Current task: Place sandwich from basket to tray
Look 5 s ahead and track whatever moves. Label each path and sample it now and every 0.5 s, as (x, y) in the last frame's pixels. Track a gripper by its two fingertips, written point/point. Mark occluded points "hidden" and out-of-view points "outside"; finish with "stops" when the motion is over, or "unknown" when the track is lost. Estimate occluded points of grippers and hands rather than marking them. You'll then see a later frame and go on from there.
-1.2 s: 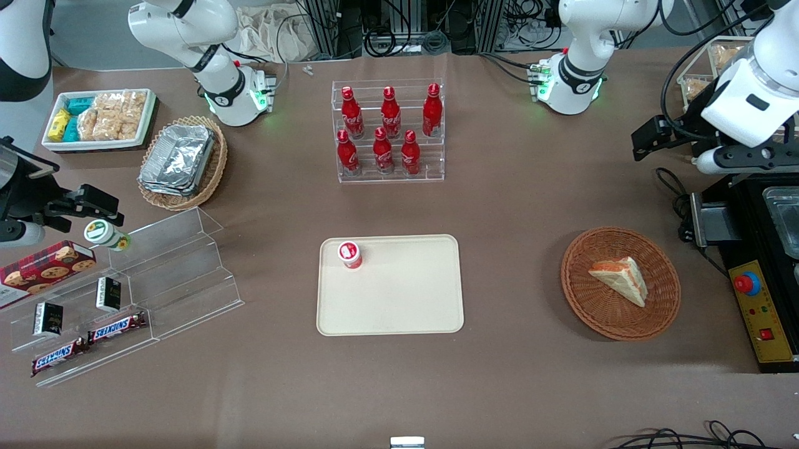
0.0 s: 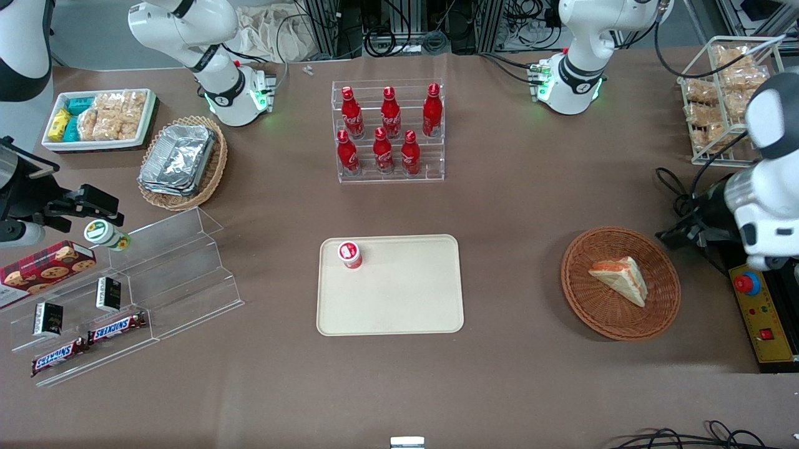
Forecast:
triangular sandwich: (622, 278) (622, 278) (622, 278) (622, 278) (622, 278) (571, 273) (516, 267) (468, 270) (444, 283) stops
gripper: (662, 240)/(690, 210) (623, 266)/(643, 238) (613, 280)/(631, 253) (617, 288)/(633, 259) (610, 286)/(621, 268) (626, 268)/(635, 257) (541, 236)/(549, 233) (453, 257)/(461, 256) (437, 277)/(447, 277) (424, 284)/(459, 281) (513, 238)/(559, 233)

